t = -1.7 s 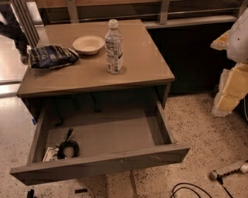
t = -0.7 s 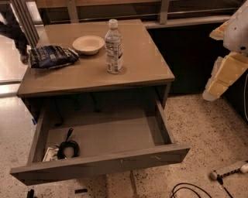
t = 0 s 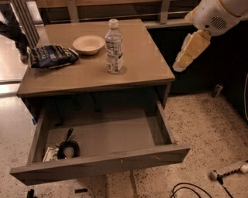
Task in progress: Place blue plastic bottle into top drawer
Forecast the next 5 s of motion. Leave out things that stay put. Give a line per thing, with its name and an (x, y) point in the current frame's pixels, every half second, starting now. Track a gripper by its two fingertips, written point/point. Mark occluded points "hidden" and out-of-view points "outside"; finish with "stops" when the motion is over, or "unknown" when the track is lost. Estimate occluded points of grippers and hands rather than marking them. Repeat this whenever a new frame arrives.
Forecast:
robot gripper: (177, 69)/(186, 18) (164, 56)/(175, 10) (153, 49)/(166, 6) (142, 46)/(158, 6) (130, 42)/(146, 5) (119, 46)/(134, 12) (112, 47)/(127, 16) (107, 48)/(121, 20) (104, 51)/(116, 25) (102, 53)/(112, 31) (103, 50)/(108, 37)

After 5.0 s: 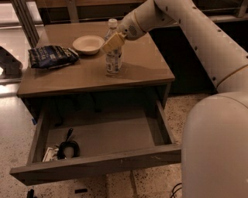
clear plastic water bottle: (113, 48) (113, 48) (111, 49) (113, 49) (113, 56) (114, 67) (116, 89) (118, 106) (119, 112) (119, 118) (119, 121)
robot gripper: (103, 50)/(108, 37) (103, 48)/(108, 38) (102, 50)/(106, 39) (102, 52)/(107, 40) (103, 58)/(107, 45) (104, 69)/(108, 56) (106, 91)/(110, 78) (108, 109)/(112, 96) (109, 114)/(113, 102) (110, 120)/(114, 108) (110, 123)/(114, 111)

